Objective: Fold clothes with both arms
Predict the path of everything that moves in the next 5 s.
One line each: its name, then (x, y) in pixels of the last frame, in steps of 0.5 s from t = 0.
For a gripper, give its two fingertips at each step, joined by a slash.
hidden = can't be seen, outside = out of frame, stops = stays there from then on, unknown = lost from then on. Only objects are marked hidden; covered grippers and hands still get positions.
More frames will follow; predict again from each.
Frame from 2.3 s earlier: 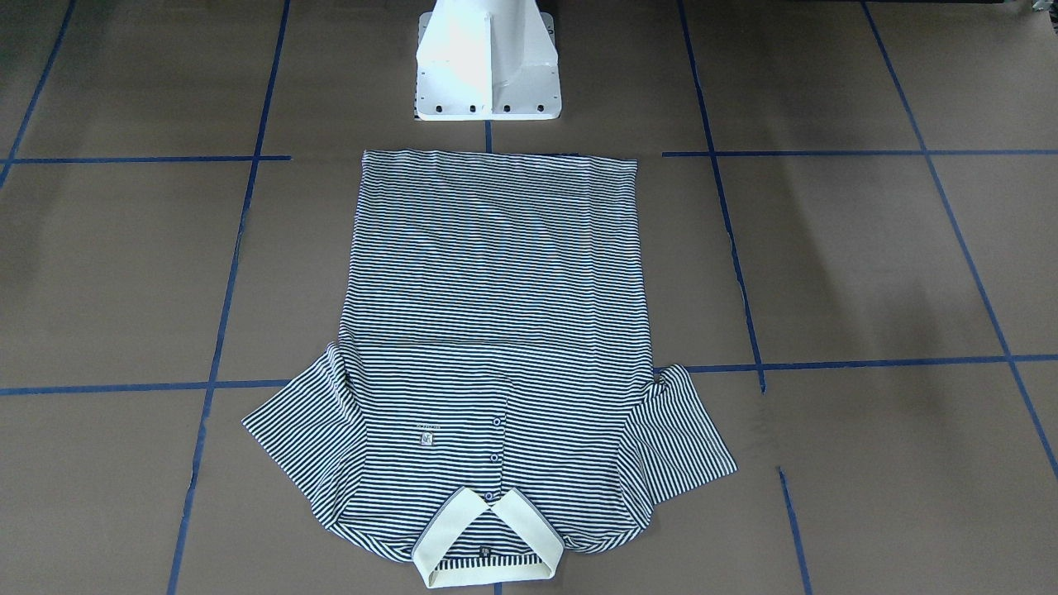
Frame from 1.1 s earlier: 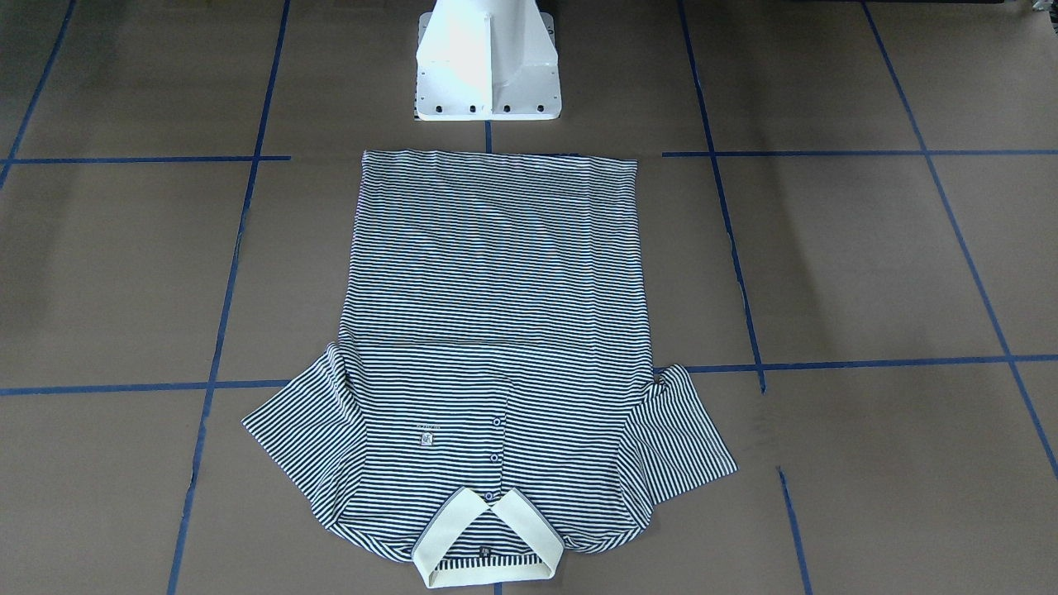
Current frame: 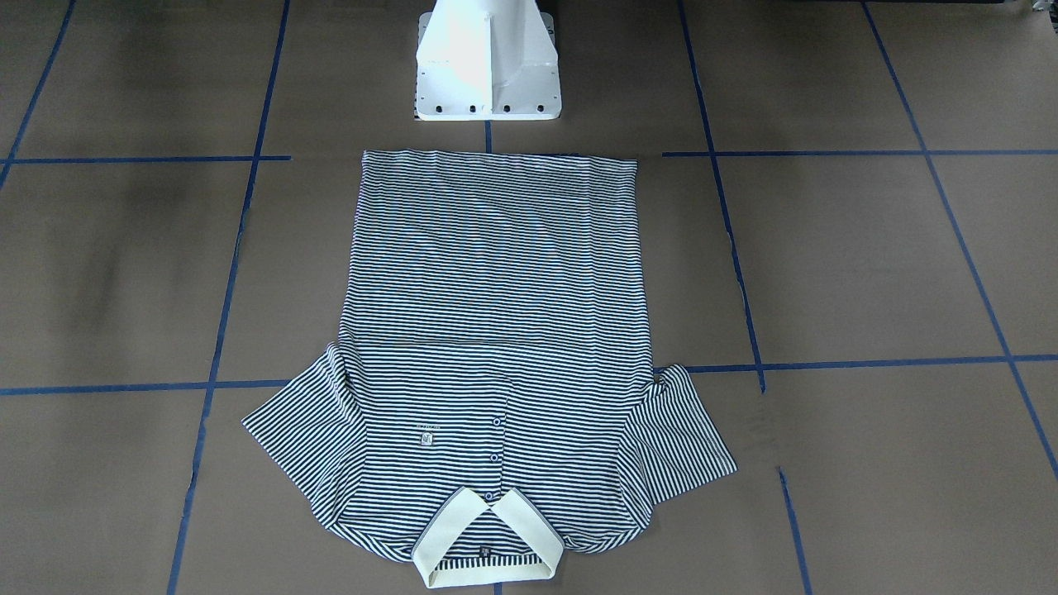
robot's left gripper: outside outside outside outside outside outside outside outside outside outside (1023, 325)/(942, 281)
robot's right gripper: outside (215, 397)/(146, 410) (260, 414)/(221, 415) (265, 421)/(233, 422) (262, 425)/(235, 425) (254, 428)/(254, 428) (298, 422)/(298, 422) (398, 415)/(397, 415) (430, 418)/(423, 415) (459, 421)/(409, 407) (365, 422)/(291, 415)

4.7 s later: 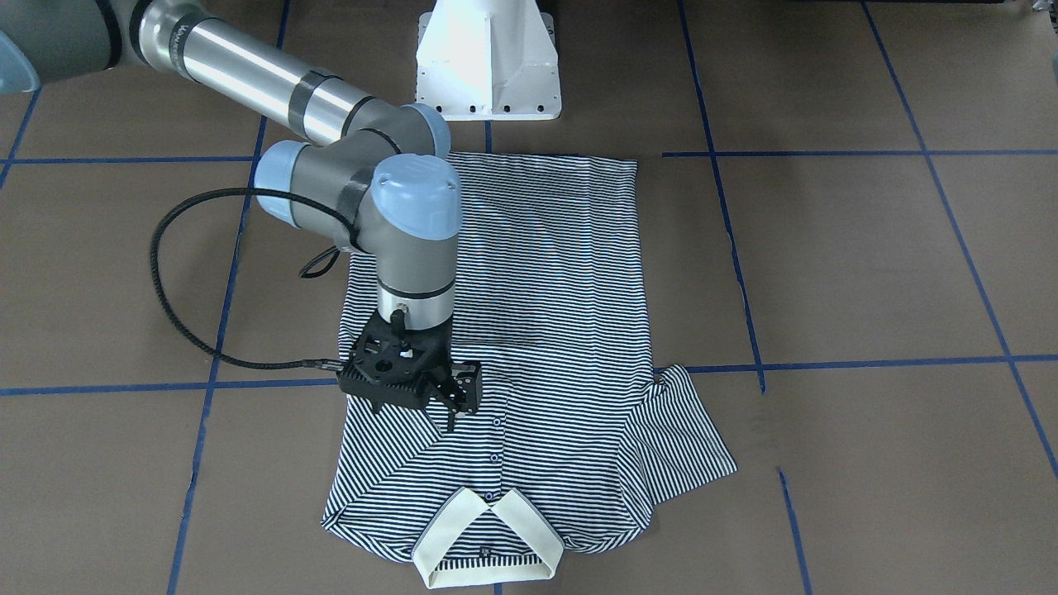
robot's left gripper: outside (942, 341)/(869, 298) (841, 418)/(786, 400) (777, 463)/(743, 458) (750, 468)/(720, 465) (738, 472)/(714, 470) (738, 472)/(715, 471) (728, 470)/(714, 469) (710, 468)/(709, 467) (676, 463)/(675, 463) (587, 440)/(585, 440)
robot's right gripper: (449, 425)/(381, 409) (295, 411)/(217, 411) (143, 382)/(62, 396) (114, 372)/(35, 388) stops

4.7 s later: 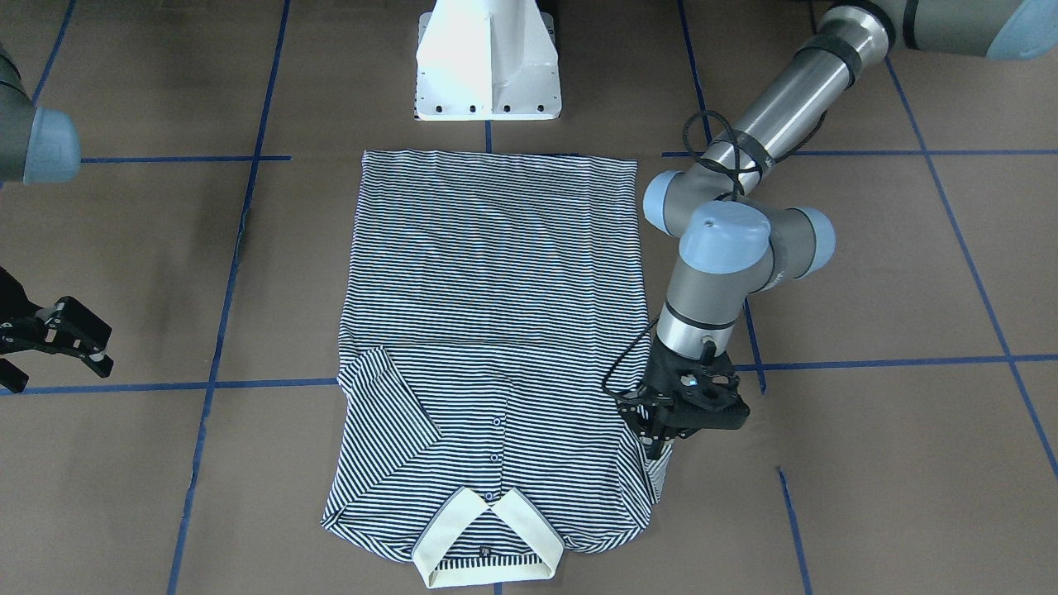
robot's left gripper: (650, 455)/(649, 454) (565, 436)/(563, 436) (576, 430)/(544, 427) (618, 362)/(554, 348) (672, 268)/(612, 250) (675, 205)/(638, 196) (655, 177)/(628, 174) (647, 169)/(623, 166) (645, 168)/(622, 166) (643, 168)/(620, 166) (636, 171)/(616, 168)
robot's right gripper: (107, 372)/(29, 386) (109, 372)/(30, 386) (116, 371)/(38, 386) (208, 307)/(142, 314) (319, 189)/(268, 188) (367, 135)/(326, 133) stops

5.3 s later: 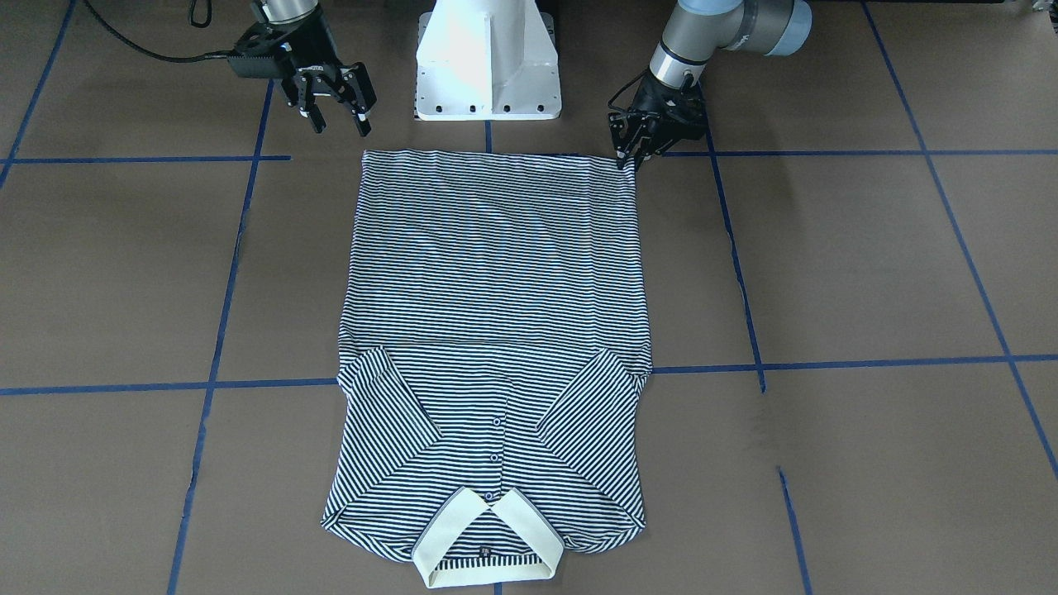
striped polo shirt: (491, 365) (491, 365) (491, 365) (491, 365) (491, 365) (491, 365) (491, 365) (492, 330) (493, 282) (495, 250) (498, 276)
robot's left gripper: (632, 170)/(617, 169) (624, 168)/(623, 168) (619, 165)/(619, 165) (616, 159)/(615, 159) (616, 159)/(615, 159) (616, 159)/(615, 159) (616, 159)/(615, 159) (616, 159)/(615, 159) (609, 124)/(609, 124) (617, 6)/(616, 6) (619, 52)/(618, 52)
robot's right gripper: (367, 134)/(325, 131) (369, 133)/(330, 131) (379, 142)/(349, 138) (388, 155)/(362, 151) (388, 155)/(363, 152) (386, 158)/(362, 155) (385, 159)/(363, 156) (375, 159)/(374, 159) (364, 130)/(363, 130) (322, 46)/(321, 46) (317, 60)/(316, 60)

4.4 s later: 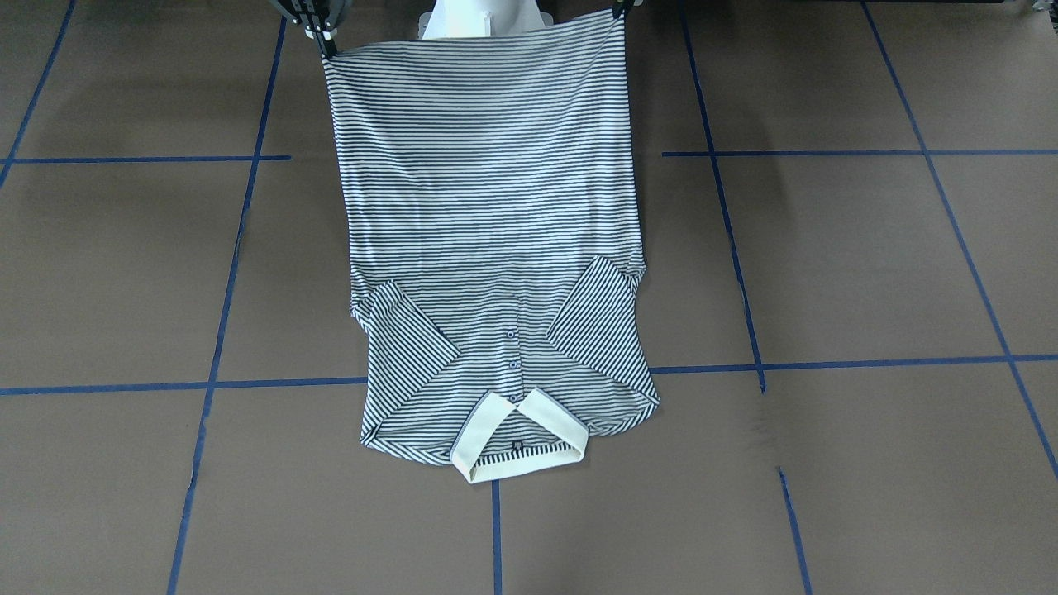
striped polo shirt: (494, 245) (497, 271) (501, 298) (504, 324) stops
robot's left gripper: (616, 21)/(616, 21) (614, 38)/(613, 38) (650, 113)/(649, 113) (677, 232)/(676, 232) (679, 336)/(678, 336) (680, 370)/(679, 370) (685, 349)/(659, 347) (677, 275)/(620, 263) (646, 241)/(606, 235) (636, 235)/(608, 232) (627, 236)/(619, 236)
robot's right gripper: (332, 58)/(331, 58) (313, 50)/(312, 50) (328, 120)/(327, 119) (333, 228)/(332, 228) (341, 344)/(340, 343) (349, 380)/(348, 380) (355, 387)/(331, 380) (332, 384)/(266, 378) (324, 381)/(256, 376) stops

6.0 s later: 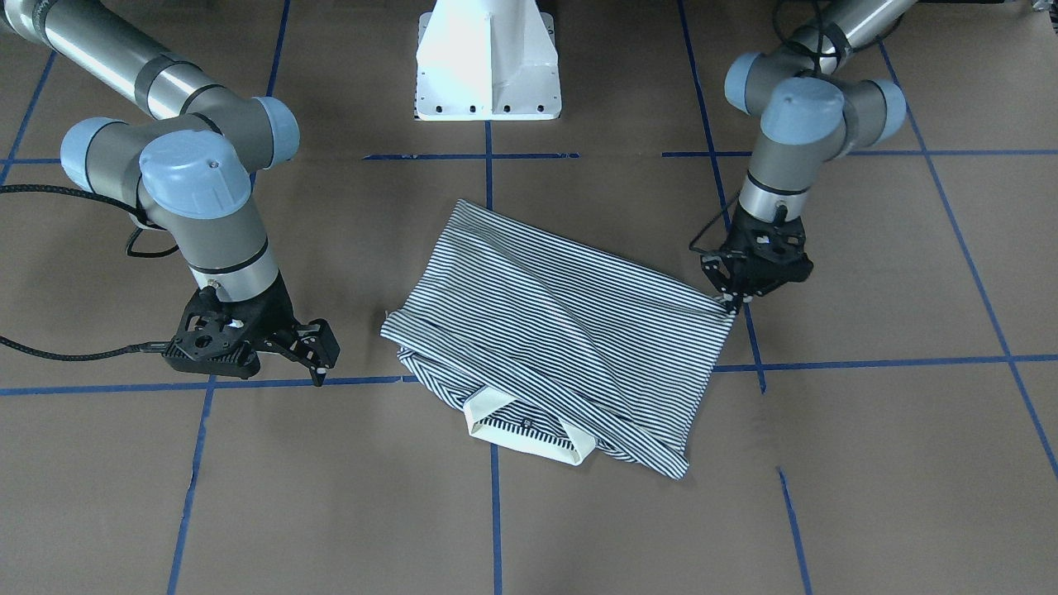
striped polo shirt: (562, 342) (613, 400) (634, 417) (643, 423) (643, 423) (643, 423) (642, 422) (603, 406) (564, 390) (534, 377) (516, 367)
robot's left gripper: (729, 310)/(728, 310) (788, 464)/(787, 464) (825, 531)/(815, 530) (911, 545)/(834, 527) (923, 541)/(841, 520) (924, 539)/(842, 518) (924, 538)/(842, 517) (924, 534)/(841, 512) (922, 529)/(839, 506) (912, 526)/(830, 503) (908, 520)/(827, 496)
robot's right gripper: (319, 381)/(253, 374) (327, 379)/(261, 372) (341, 370)/(276, 363) (398, 367)/(336, 356) (502, 401)/(462, 384) (532, 409)/(498, 393) (525, 411)/(497, 398) (508, 403)/(506, 402) (449, 363)/(447, 362) (404, 323)/(402, 322) (400, 308)/(375, 305)

